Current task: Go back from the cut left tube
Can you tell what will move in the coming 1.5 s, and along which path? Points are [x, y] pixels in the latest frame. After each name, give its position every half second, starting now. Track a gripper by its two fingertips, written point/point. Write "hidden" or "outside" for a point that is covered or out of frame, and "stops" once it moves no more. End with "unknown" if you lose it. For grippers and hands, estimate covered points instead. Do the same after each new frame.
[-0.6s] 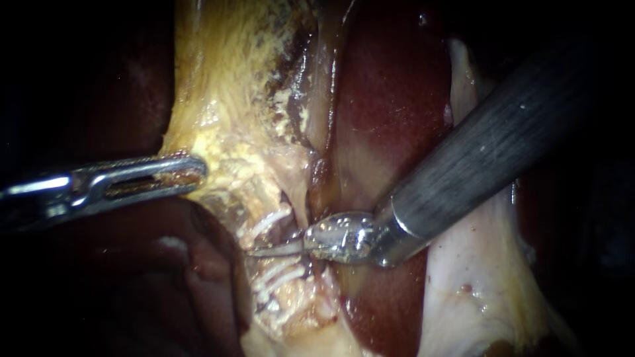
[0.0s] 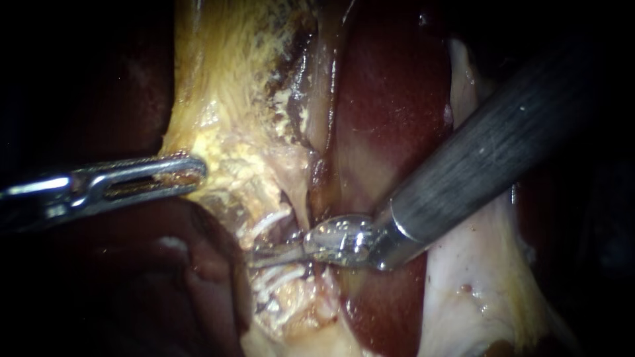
left gripper: [205, 168]/[202, 178] [205, 165]/[202, 176] [198, 158]/[195, 170] [196, 157]/[193, 169]
right gripper: [249, 257]/[247, 266] [256, 247]/[259, 281] [282, 242]/[292, 288] [350, 189]/[358, 244]

